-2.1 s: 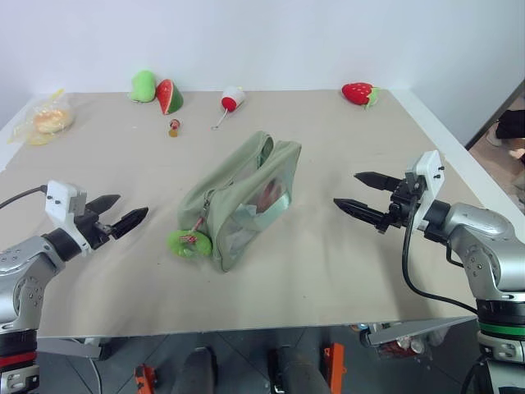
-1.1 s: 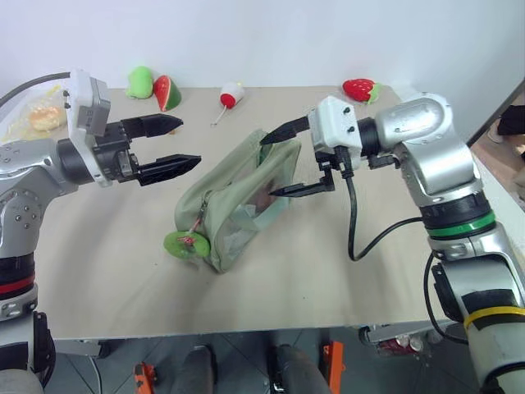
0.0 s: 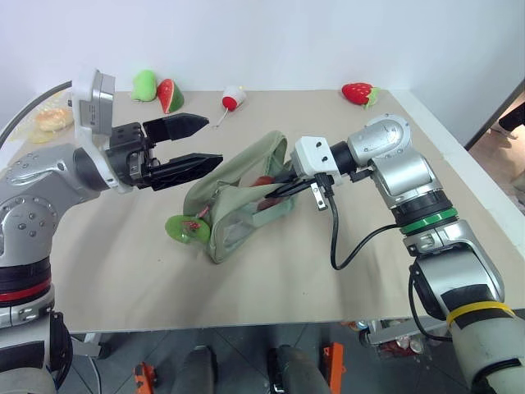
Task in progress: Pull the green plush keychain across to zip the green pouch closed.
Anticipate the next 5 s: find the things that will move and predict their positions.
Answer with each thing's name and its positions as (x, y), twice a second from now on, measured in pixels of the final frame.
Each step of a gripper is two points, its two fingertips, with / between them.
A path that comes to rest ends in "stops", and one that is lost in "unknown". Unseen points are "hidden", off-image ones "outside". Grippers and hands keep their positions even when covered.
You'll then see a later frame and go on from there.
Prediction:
green pouch: (240, 195) (271, 154) (252, 171) stops
green plush keychain: (188, 229) (204, 145) hidden hidden hidden hidden (180, 172) (179, 170) (179, 169) (177, 166) (172, 150)
left gripper: (209, 121)/(223, 158) (208, 125)/(223, 161) (193, 130)/(210, 160) (188, 132)/(206, 160) (184, 137)/(202, 162) (178, 138)/(197, 160) (165, 139)/(185, 151) (132, 177)/(157, 181) (153, 180)/(176, 184) (175, 176)/(182, 180) (174, 157)/(177, 159)
right gripper: (268, 182)/(264, 196) (284, 130)/(274, 144) (253, 148)/(246, 162) (280, 146)/(272, 161) (316, 142)/(306, 160) (321, 146)/(312, 161) (308, 154)/(304, 161) (308, 154)/(304, 161) (309, 157)/(305, 163) stops

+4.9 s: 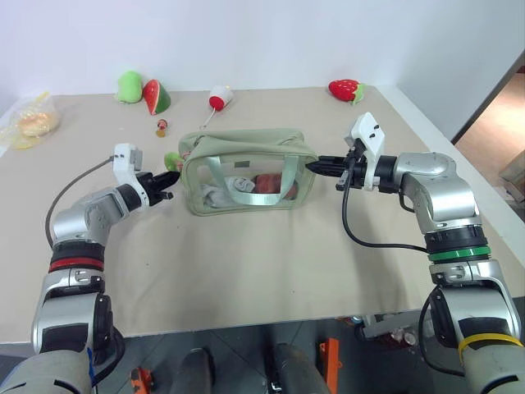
green plush keychain: (174, 163) (166, 100) (242, 113) (240, 129) (236, 130) (238, 130) (237, 131) (238, 130) stops
left gripper: (177, 172)/(180, 174) (162, 98)/(165, 101) (244, 98)/(244, 106) (217, 80)/(239, 112) (176, 117)/(194, 146) (182, 149)/(193, 168) (194, 165)/(199, 172) (199, 171)/(203, 173) stops
right gripper: (309, 160)/(305, 166) (309, 160)/(305, 166) (310, 162)/(306, 167) (310, 162)/(306, 167) (308, 162)/(303, 167) (309, 162)/(304, 168) (309, 163)/(305, 169) (313, 163)/(299, 180) (311, 94)/(298, 122) (265, 91)/(261, 132) (253, 99)/(256, 139)

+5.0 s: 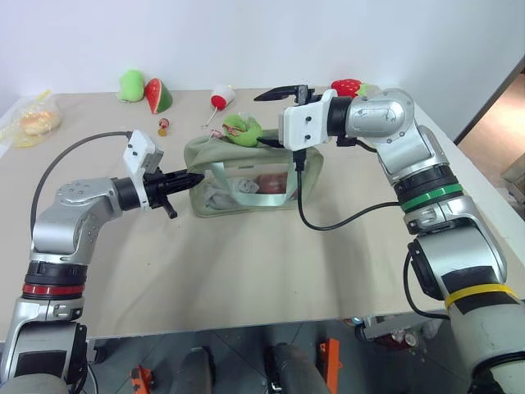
green plush keychain: (242, 130) (243, 132) (236, 130) (241, 114) (246, 98) (259, 86) (308, 77) (347, 144) (316, 195) (309, 202) (311, 194)
left gripper: (202, 174)/(204, 176) (202, 174)/(204, 176) (202, 174)/(204, 176) (203, 173)/(205, 175) (204, 171)/(206, 174) (205, 171)/(207, 173) (206, 171)/(210, 174) (205, 172)/(208, 175) (201, 172)/(204, 175) (193, 172)/(203, 178) (161, 176)/(181, 186)
right gripper: (253, 99)/(256, 139) (258, 113)/(264, 149) (240, 121)/(244, 145) (247, 103)/(250, 120) (254, 84)/(256, 95) (269, 70)/(271, 78) (322, 62)/(323, 69) (359, 144)/(359, 149) (318, 198)/(317, 203) (323, 194)/(316, 209) (356, 162)/(339, 187)

